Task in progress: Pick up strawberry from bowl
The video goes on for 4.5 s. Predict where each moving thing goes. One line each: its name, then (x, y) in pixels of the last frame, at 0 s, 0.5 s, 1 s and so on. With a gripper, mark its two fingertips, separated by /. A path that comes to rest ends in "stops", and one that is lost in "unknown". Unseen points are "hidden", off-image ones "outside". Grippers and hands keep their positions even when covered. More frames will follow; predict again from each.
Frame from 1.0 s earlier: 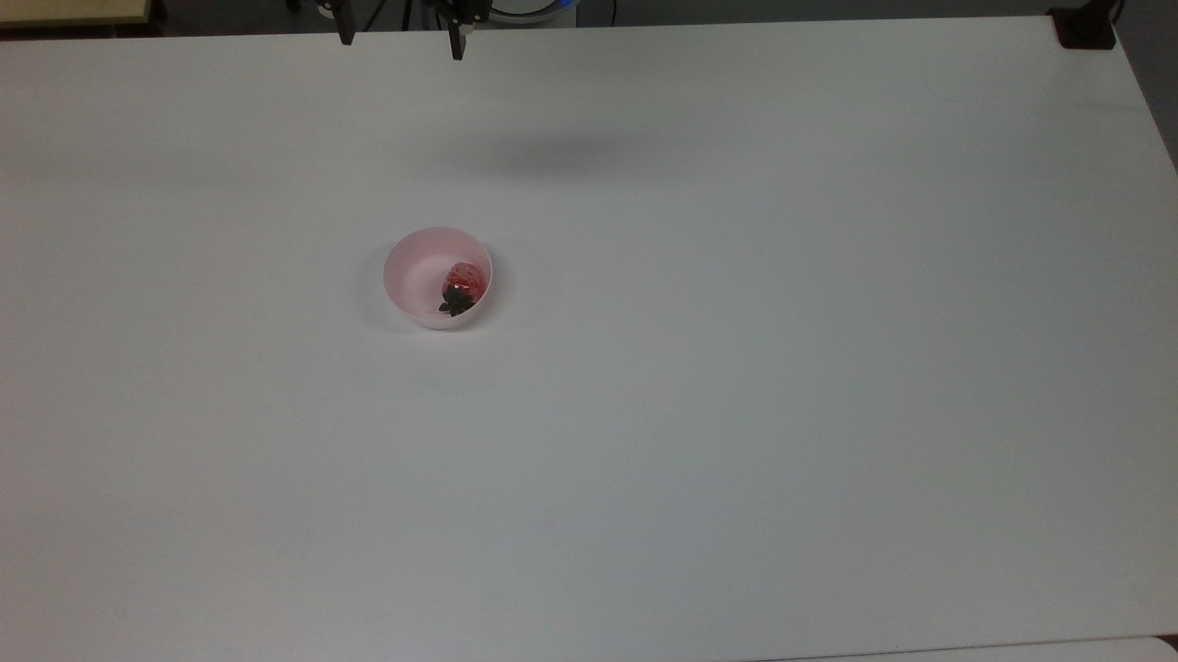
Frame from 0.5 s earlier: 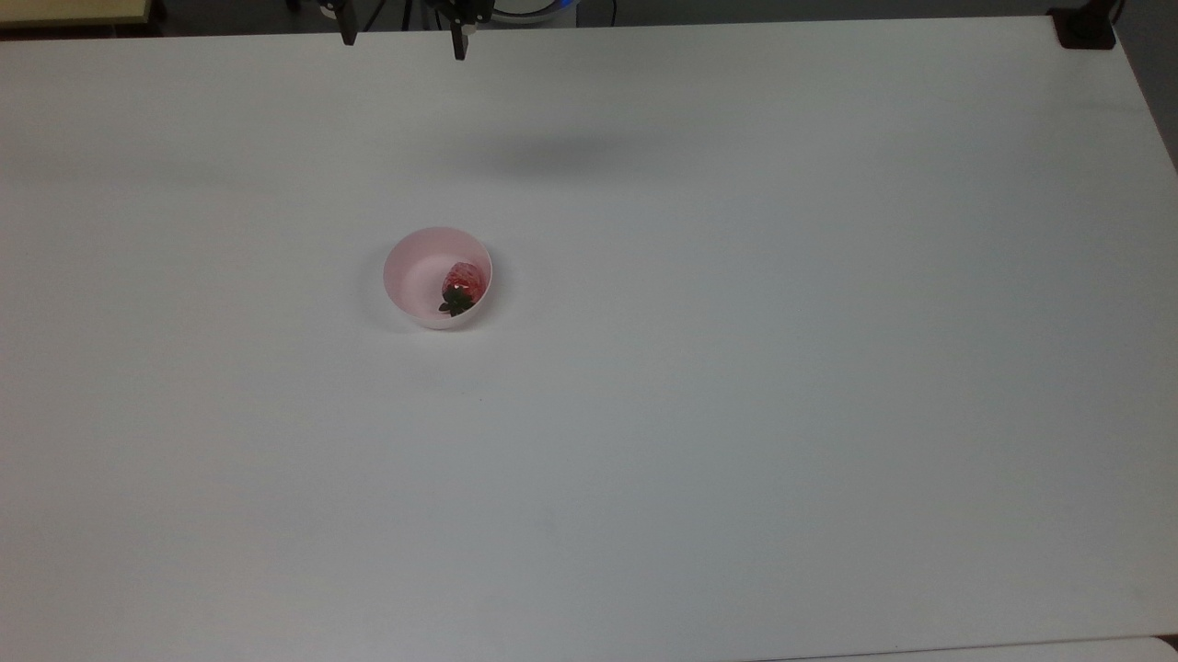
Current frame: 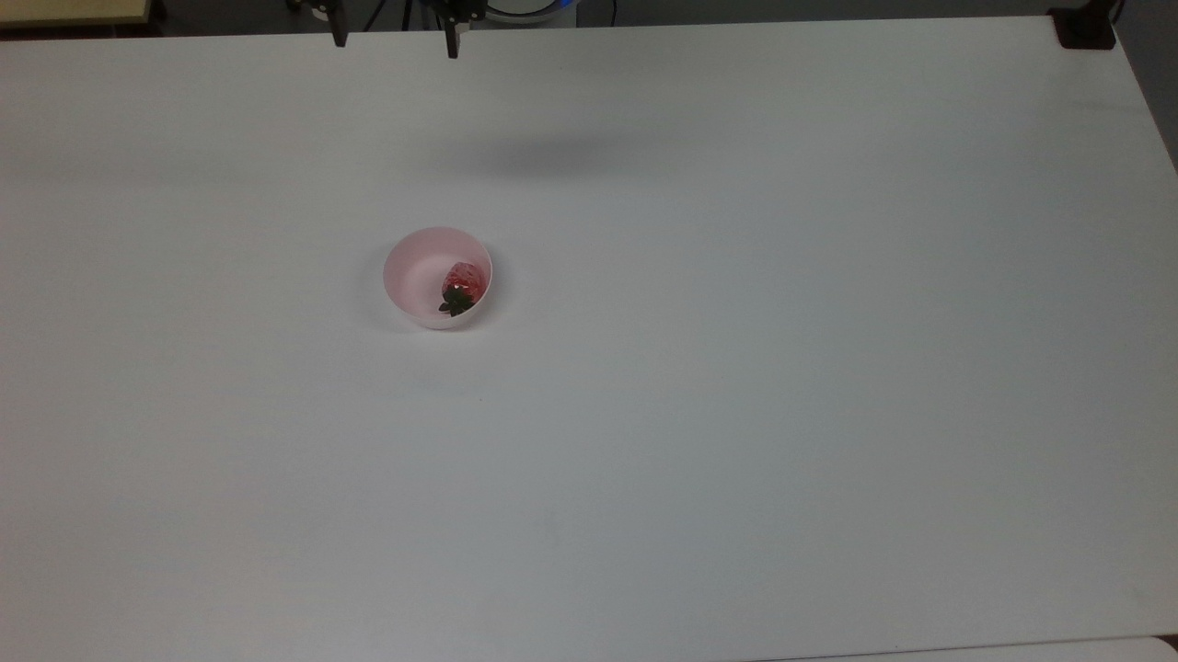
red strawberry with green leaves: (462, 289) (462, 289) (462, 289) (462, 289) (458, 292) (443, 292) (352, 312) (315, 353) (318, 370) (318, 370)
gripper: (335, 34)/(439, 37) (311, 117)/(407, 127) (343, 232)/(426, 236) (384, 270)/(463, 267) (415, 302)/(486, 295) (432, 305)/(467, 303) (330, 296)/(368, 297) (305, 376)/(343, 377) (264, 315)/(357, 319) (327, 65)/(431, 77)

